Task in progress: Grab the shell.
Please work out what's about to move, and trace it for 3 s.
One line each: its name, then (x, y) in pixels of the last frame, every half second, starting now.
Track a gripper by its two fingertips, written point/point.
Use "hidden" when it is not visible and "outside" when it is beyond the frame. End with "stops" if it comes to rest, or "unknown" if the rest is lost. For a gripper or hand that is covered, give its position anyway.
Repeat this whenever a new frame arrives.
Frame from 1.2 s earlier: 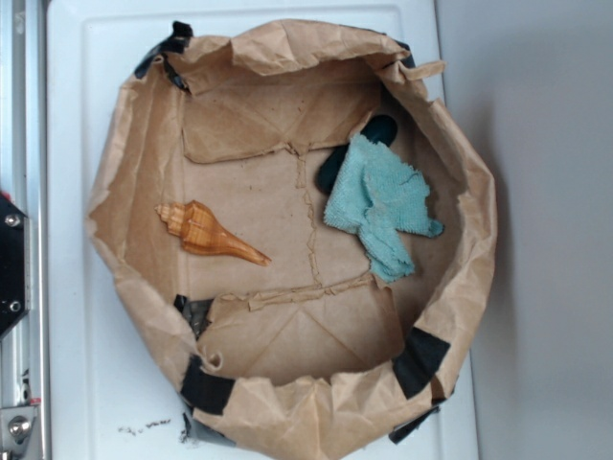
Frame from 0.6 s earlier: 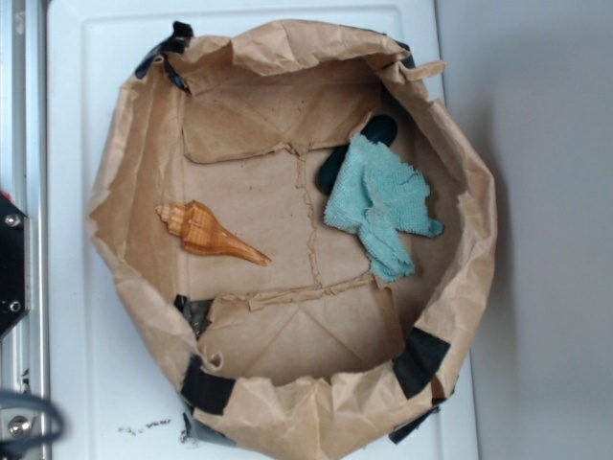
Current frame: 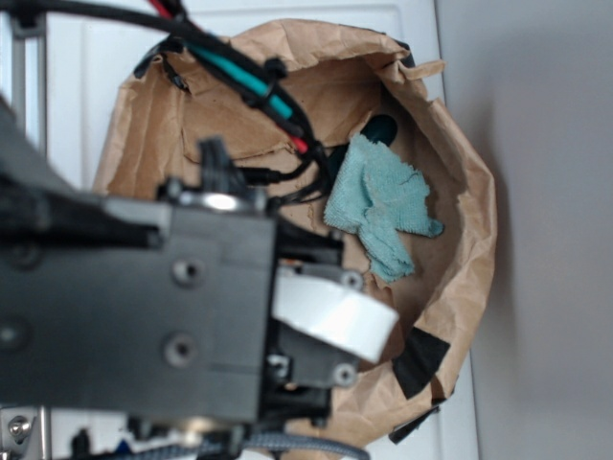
robot's right gripper: (247, 282)/(235, 409) (248, 280)/(236, 408) (280, 186)/(258, 290) (247, 179)/(216, 268) (230, 198)/(208, 278) (224, 215)/(208, 280) (245, 230)/(235, 303)

